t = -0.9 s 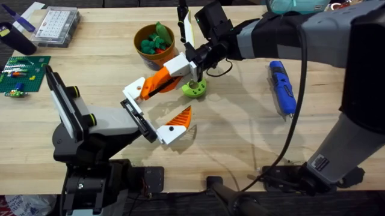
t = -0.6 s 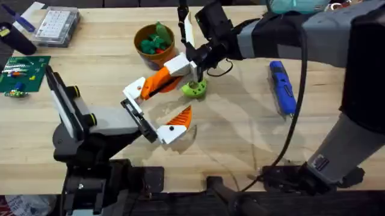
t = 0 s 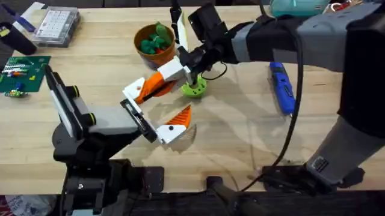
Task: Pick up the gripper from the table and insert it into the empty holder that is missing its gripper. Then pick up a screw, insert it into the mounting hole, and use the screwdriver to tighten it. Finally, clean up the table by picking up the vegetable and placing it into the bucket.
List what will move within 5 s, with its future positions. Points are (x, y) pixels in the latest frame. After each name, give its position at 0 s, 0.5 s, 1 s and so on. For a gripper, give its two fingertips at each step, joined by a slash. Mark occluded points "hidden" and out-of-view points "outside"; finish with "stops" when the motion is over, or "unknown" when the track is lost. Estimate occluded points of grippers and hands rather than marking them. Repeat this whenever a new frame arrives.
orange ribbed gripper finger: (154, 86) (153, 85) (153, 85) (157, 89) (160, 92) stops
robot's left gripper: (169, 84)/(191, 108) (169, 85)/(190, 108) (168, 84)/(190, 108) (174, 88)/(194, 114) (177, 91)/(195, 118) stops
robot's right gripper: (149, 91)/(149, 91) (146, 87)/(146, 87) (145, 87)/(145, 87) (140, 84)/(148, 90) (153, 90)/(166, 102) (162, 86)/(172, 96) (184, 85)/(189, 99) (218, 88)/(213, 103) (205, 89)/(206, 97) (188, 93)/(194, 109) (183, 82)/(185, 96)

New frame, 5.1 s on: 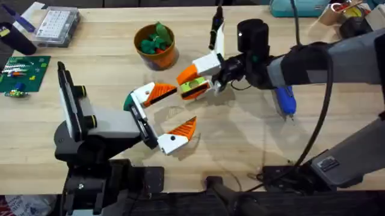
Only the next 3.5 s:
robot's right gripper: (179, 82)/(182, 96) (167, 90)/(171, 98) (166, 88)/(167, 89) (165, 87)/(165, 87) (165, 87)/(165, 87) (159, 86)/(159, 86) (158, 85)/(159, 88) (156, 87)/(159, 91)

